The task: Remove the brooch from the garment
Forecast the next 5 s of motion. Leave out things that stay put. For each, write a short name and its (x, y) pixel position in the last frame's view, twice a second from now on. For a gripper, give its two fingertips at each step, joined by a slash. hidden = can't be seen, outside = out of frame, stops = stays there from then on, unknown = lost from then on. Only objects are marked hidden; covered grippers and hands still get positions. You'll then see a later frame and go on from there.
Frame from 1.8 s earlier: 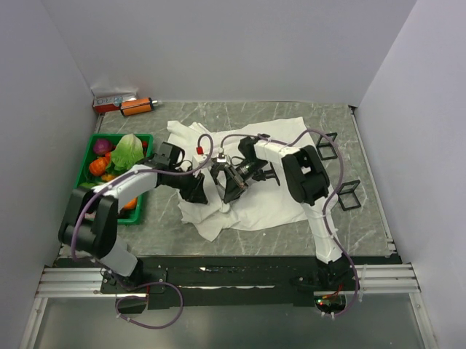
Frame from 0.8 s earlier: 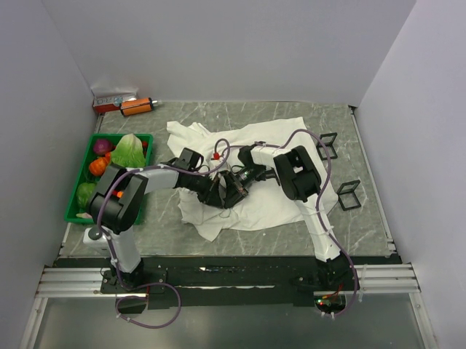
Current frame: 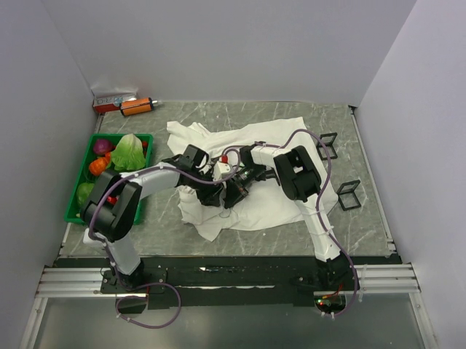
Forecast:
round pin brooch: (225, 213) (225, 213) (225, 213) (225, 213) (227, 210) (230, 198) (224, 171) (224, 161) stops
robot's left gripper: (217, 197)/(220, 205) (221, 201)/(223, 211) (222, 201)/(224, 211) (223, 201)/(225, 211) (207, 172)/(214, 182) (202, 173)/(211, 180) (201, 148)/(210, 157) (207, 141)/(214, 149) (219, 144)/(224, 155) (220, 146)/(224, 155) (223, 150)/(225, 156)
robot's right gripper: (226, 209)/(226, 209) (226, 209)/(226, 209) (226, 209)/(226, 209) (226, 208)/(226, 208) (229, 208)/(229, 208) (232, 194)/(232, 194) (226, 167)/(226, 167) (226, 156)/(226, 156) stops

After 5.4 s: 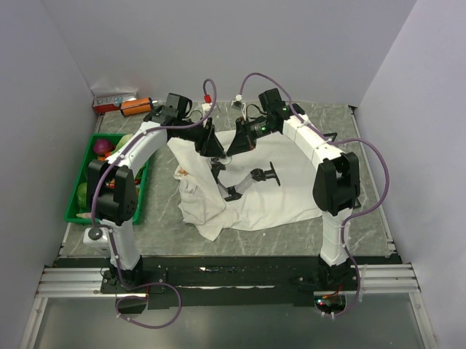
round pin brooch: (226, 159) (226, 158) (226, 157) (232, 174) (235, 199) (235, 205) stops
robot's left gripper: (224, 151)/(226, 156) (226, 153)/(227, 156) (228, 153)/(229, 158) (221, 160)/(224, 168) (227, 188)/(232, 191) (229, 192)/(233, 196) (231, 198)/(234, 202) (232, 204)/(234, 205) stops
robot's right gripper: (227, 154)/(227, 154) (227, 153)/(227, 153) (226, 152)/(226, 152) (234, 169)/(234, 169) (238, 198)/(238, 198) (237, 201)/(237, 201) stops

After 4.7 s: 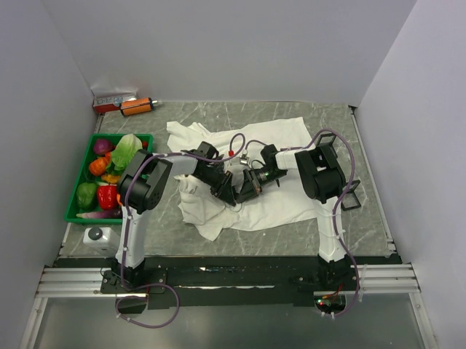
robot's left gripper: (235, 204)/(236, 205) (236, 204)/(237, 205) (236, 203)/(237, 205) (225, 191)/(231, 197) (226, 174)/(233, 181) (210, 152)/(219, 156) (212, 149)/(221, 152) (210, 155)/(221, 158) (210, 154)/(220, 157) (213, 155)/(223, 159) (214, 156)/(224, 160)
robot's right gripper: (236, 202)/(236, 202) (237, 202)/(237, 202) (238, 202)/(238, 202) (236, 202)/(236, 202) (236, 193)/(236, 193) (266, 162)/(266, 162) (341, 194)/(341, 194) (352, 197)/(352, 197) (353, 192)/(353, 192) (353, 193)/(353, 193) (349, 199)/(353, 195)

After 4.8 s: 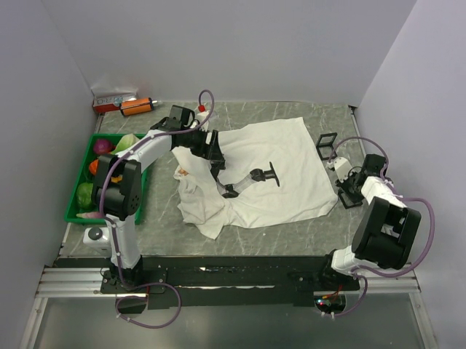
gold leaf-shaped brooch: (183, 172) (183, 172) (183, 172) (182, 172) (184, 173) (186, 163) (196, 165) (195, 165) (195, 166) (192, 166) (193, 184)
robot's left gripper: (213, 156)/(224, 160) (209, 155)/(221, 160) (173, 156)/(189, 160) (173, 155)/(186, 158) (182, 163)/(182, 163) (183, 157)/(183, 157) (205, 151)/(214, 153) (190, 158)/(199, 159) (194, 165)/(195, 165) (191, 163)/(191, 163) (190, 181)/(190, 181)
robot's right gripper: (350, 198)/(353, 196) (342, 196)/(348, 192) (280, 181)/(285, 171) (229, 169)/(233, 159) (235, 181)/(238, 172) (239, 182)/(243, 173) (236, 175)/(239, 166) (232, 173)/(236, 165) (231, 176)/(235, 167) (215, 169)/(219, 160) (197, 184)/(201, 174)

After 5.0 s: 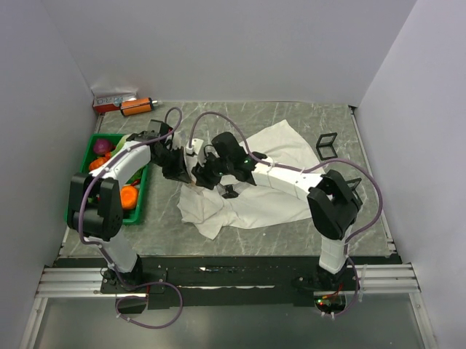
gold leaf-shaped brooch: (193, 184) (191, 193) (196, 203) (198, 207) (200, 211) (201, 213) (202, 214) (202, 214) (202, 213) (203, 213) (199, 211)
robot's left gripper: (190, 181)/(190, 181) (188, 190)/(188, 190) (192, 201)/(192, 201) (195, 206)/(195, 206) (195, 210)/(195, 210) (196, 211)/(196, 211) (197, 211)/(197, 211) (198, 210)/(198, 210) stops
robot's right gripper: (196, 184)/(201, 174) (196, 191)/(198, 186) (202, 199)/(202, 198) (199, 205)/(201, 199) (197, 207)/(198, 201) (198, 209)/(198, 204) (198, 209)/(198, 205) (198, 209)/(198, 206) (199, 209)/(199, 206) (202, 208)/(202, 205) (206, 202)/(207, 198)

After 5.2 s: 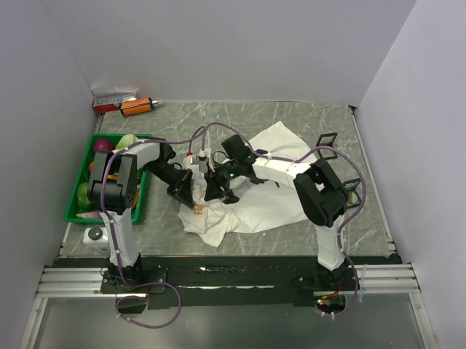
gold leaf-shaped brooch: (197, 209) (196, 208) (196, 207) (195, 205) (194, 199) (192, 191) (191, 181) (203, 176) (210, 175) stops
robot's left gripper: (193, 206)/(193, 206) (192, 205)/(192, 205) (192, 205)/(192, 205) (190, 202)/(190, 202) (190, 193)/(190, 193) (186, 201)/(186, 201) (185, 180)/(185, 180) (201, 177)/(201, 177) (207, 173)/(207, 173) stops
robot's right gripper: (205, 199)/(206, 192) (196, 202)/(197, 193) (198, 201)/(198, 196) (199, 199)/(199, 199) (204, 202)/(204, 202) (216, 156)/(216, 156) (219, 156)/(222, 151) (218, 167)/(221, 160) (210, 168)/(214, 161) (205, 171)/(208, 165) (206, 170)/(210, 162)

